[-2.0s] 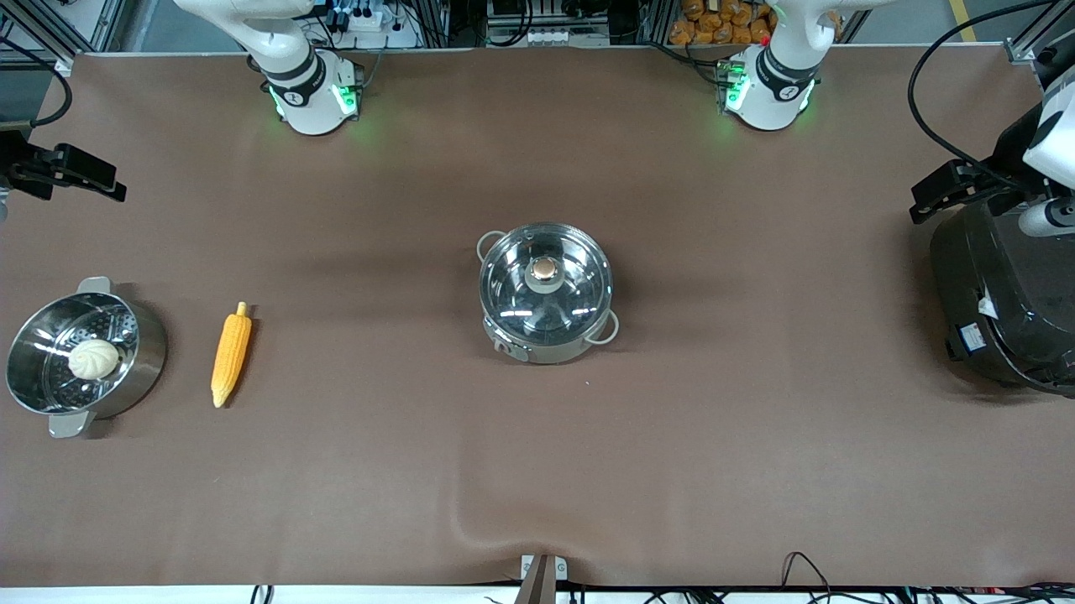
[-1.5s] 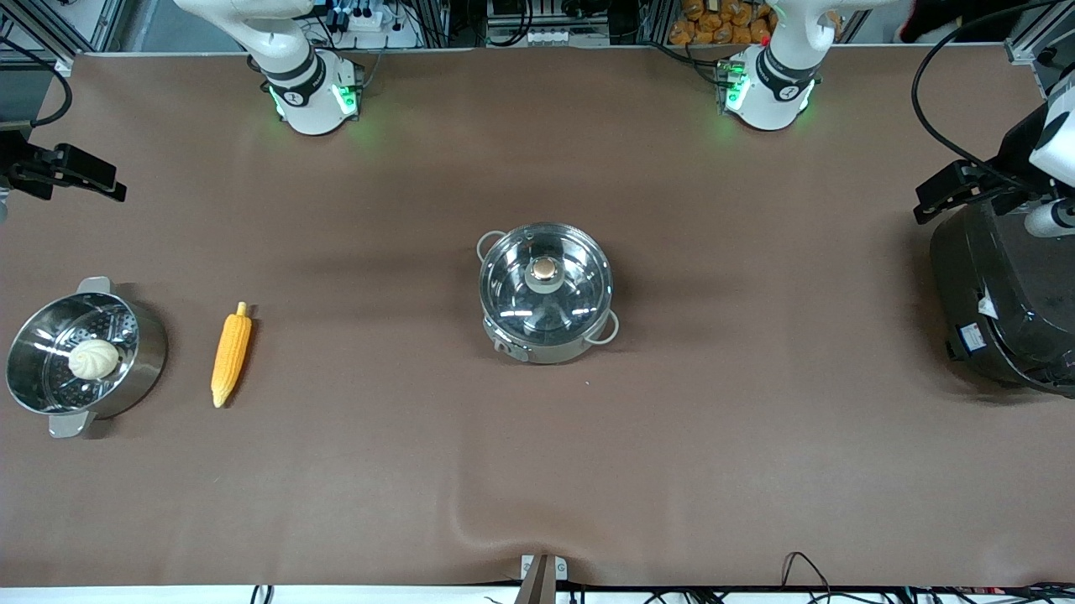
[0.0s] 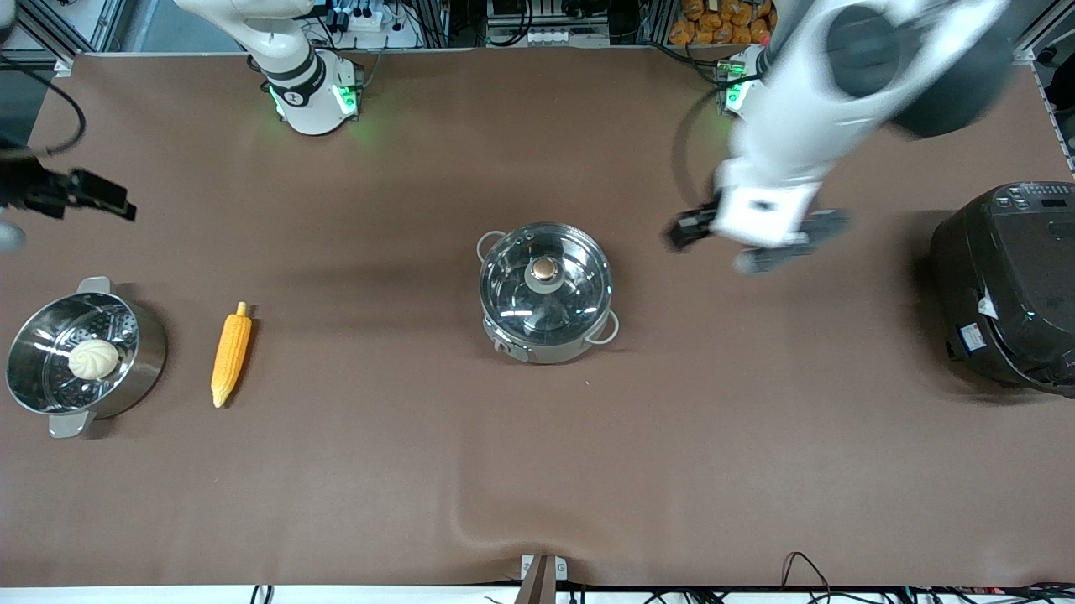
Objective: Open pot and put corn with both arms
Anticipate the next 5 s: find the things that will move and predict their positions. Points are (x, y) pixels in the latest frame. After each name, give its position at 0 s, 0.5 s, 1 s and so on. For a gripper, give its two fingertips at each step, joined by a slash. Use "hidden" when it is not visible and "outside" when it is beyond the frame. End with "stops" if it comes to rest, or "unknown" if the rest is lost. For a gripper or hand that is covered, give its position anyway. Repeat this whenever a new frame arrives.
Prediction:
glass pot lid with knob: (546, 280) (546, 280) (546, 280) (546, 280) (546, 280) (544, 286) (603, 295) (692, 303) (780, 312) (785, 316) (773, 308)
yellow corn cob: (232, 354) (232, 354) (232, 354) (232, 354) (232, 354) (232, 354) (230, 356) (227, 360) (224, 363) (233, 357) (316, 344)
robot's left gripper: (678, 249)/(731, 221) (536, 283)/(572, 246) (530, 294)/(560, 255) (531, 295)/(559, 256) (531, 297)/(557, 261) (536, 293)/(552, 269) (536, 292)/(551, 271) (602, 261)/(624, 239) (775, 308)/(803, 293) (781, 323)/(804, 311) (769, 309)/(790, 298)
robot's right gripper: (68, 215)/(134, 217) (129, 308)/(183, 310) (164, 356)/(209, 355) (179, 357)/(222, 355) (190, 359)/(233, 357) (197, 358)/(240, 355) (201, 355)/(243, 351) (217, 344)/(250, 341) (220, 352)/(240, 347) (225, 350)/(245, 343) (311, 335)/(328, 324)

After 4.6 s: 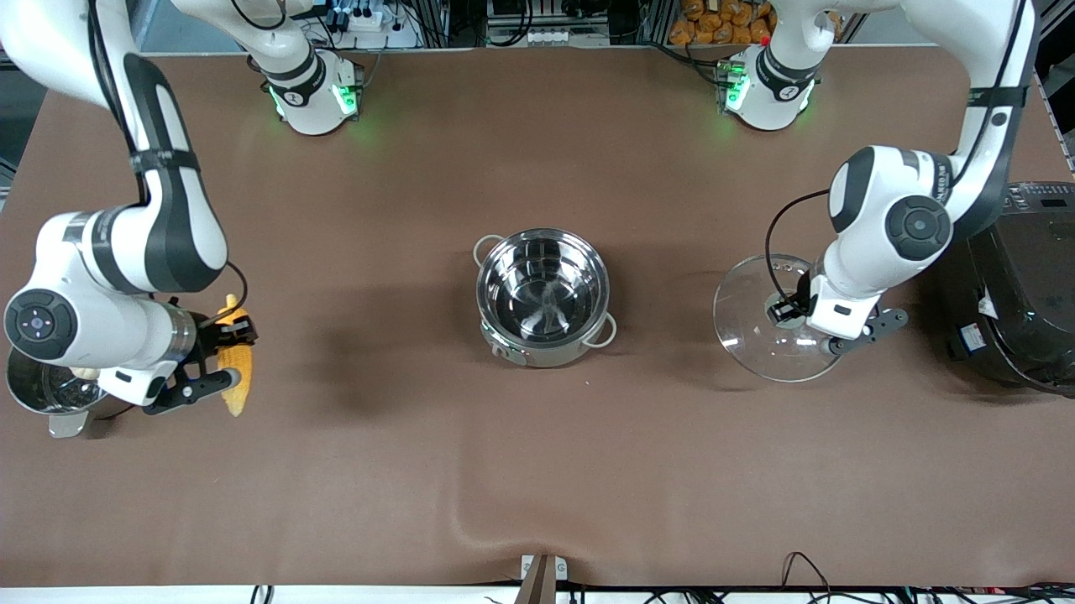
yellow corn cob: (235, 356) (336, 341) (421, 342) (494, 331) (532, 310) stops
robot's left gripper: (778, 320)/(801, 309) (769, 307)/(790, 297) (767, 315)/(787, 304) (763, 328)/(793, 312) (823, 332)/(869, 308) (882, 320)/(937, 297) (918, 277)/(983, 261) (914, 265)/(982, 253) (924, 236)/(994, 224) (921, 234)/(992, 224) (908, 238)/(977, 229)
robot's right gripper: (232, 346)/(251, 339) (329, 332)/(347, 321) (408, 334)/(424, 320) (482, 323)/(498, 311) (519, 299)/(534, 286) (529, 291)/(543, 278) (515, 303)/(538, 282) (463, 314)/(510, 289) (326, 356)/(379, 341) (193, 357)/(246, 344) (115, 293)/(177, 282)

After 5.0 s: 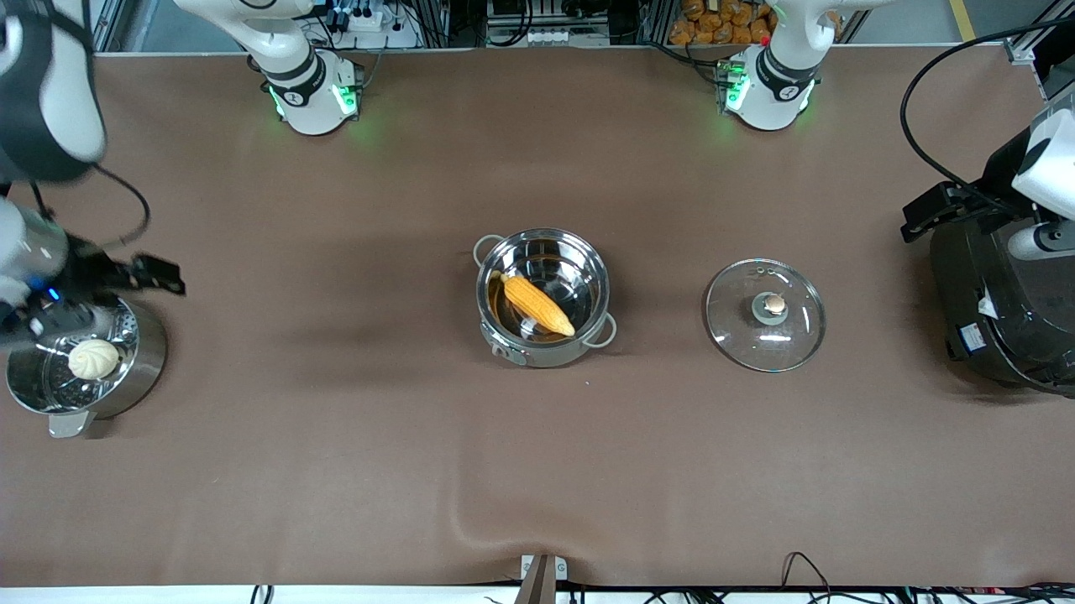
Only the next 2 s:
robot's right gripper: (121, 303)/(182, 291) (74, 216)/(143, 207) (45, 166)/(115, 166) (51, 179)/(120, 180) (55, 186)/(125, 187)

